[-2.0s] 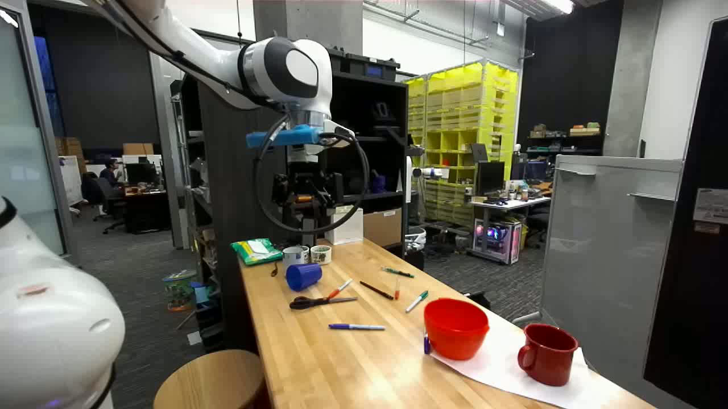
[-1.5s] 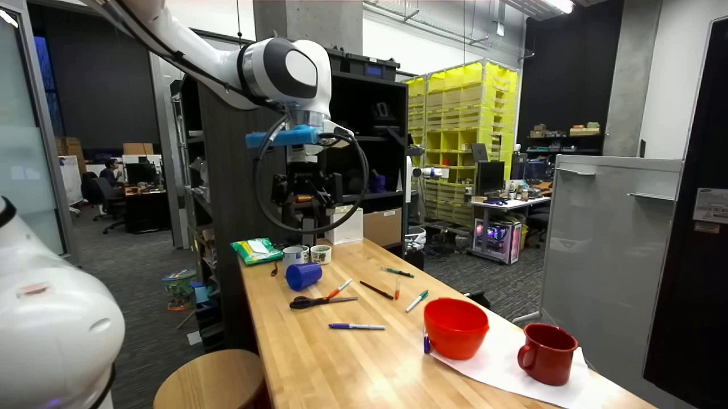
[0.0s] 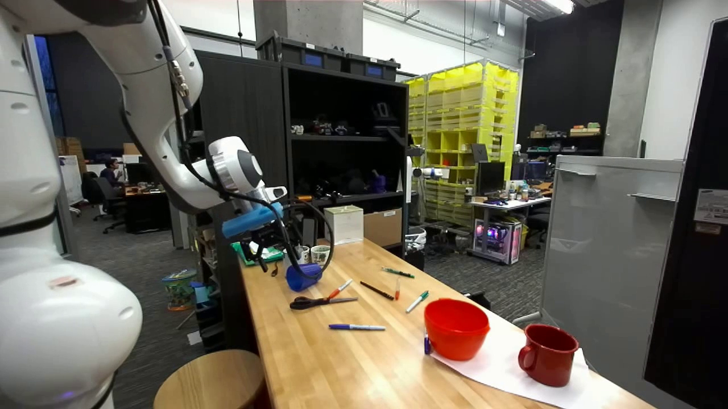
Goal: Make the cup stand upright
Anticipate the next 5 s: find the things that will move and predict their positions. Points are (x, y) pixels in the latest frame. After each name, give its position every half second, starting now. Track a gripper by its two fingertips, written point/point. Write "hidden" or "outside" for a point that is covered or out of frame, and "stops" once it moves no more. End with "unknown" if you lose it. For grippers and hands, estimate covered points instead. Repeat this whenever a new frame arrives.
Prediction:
blue plastic cup: (304, 276) (304, 276) (304, 276) (304, 276) (304, 276) (304, 276) (305, 276) (304, 274) (307, 270) (302, 264) (300, 253)
gripper: (299, 260)/(269, 271) (301, 259)/(272, 271) (302, 264)/(275, 279) (305, 266)/(281, 283) (310, 266)/(288, 283) (315, 262)/(295, 280) (318, 262)/(303, 278) (318, 266)/(312, 272) (320, 262)/(318, 264) (315, 256)/(313, 258) (316, 251)/(314, 252)

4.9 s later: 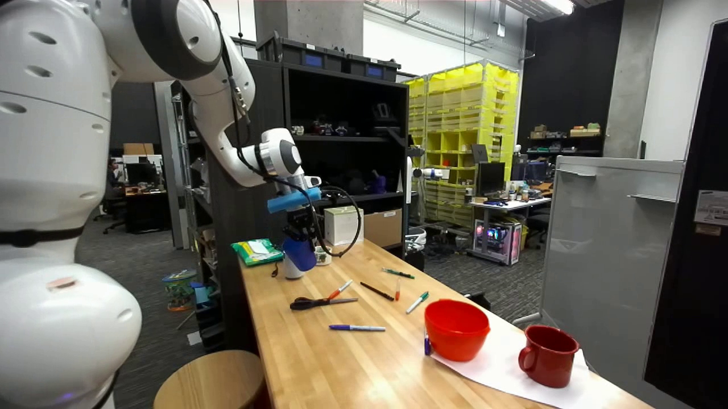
blue plastic cup: (299, 253) (306, 250) (310, 257) (315, 265) (316, 265) (323, 266) (329, 264) stops
gripper: (315, 251)/(312, 252) (322, 253)/(320, 253) (324, 267)/(322, 267) (327, 270)/(325, 270) (327, 266)/(325, 266) (335, 266)/(333, 265) (339, 265)/(337, 264) (340, 267)/(339, 266) (342, 272)/(337, 271) (346, 257)/(329, 253) (350, 221)/(328, 220)

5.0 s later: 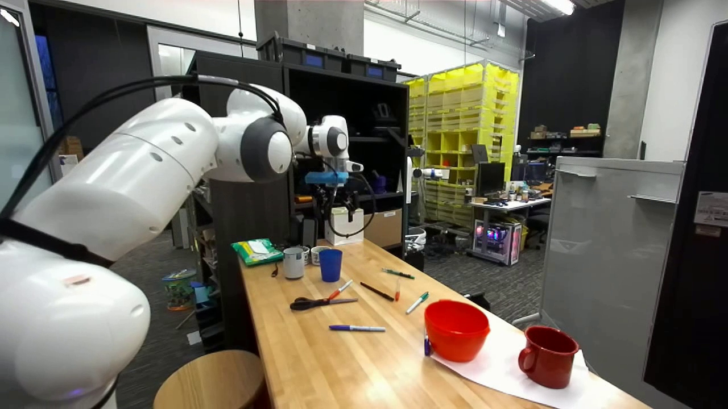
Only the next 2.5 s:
gripper: (350, 221)/(328, 220) (367, 195)/(345, 198) (378, 210)/(354, 211) (379, 236)/(354, 234) stops

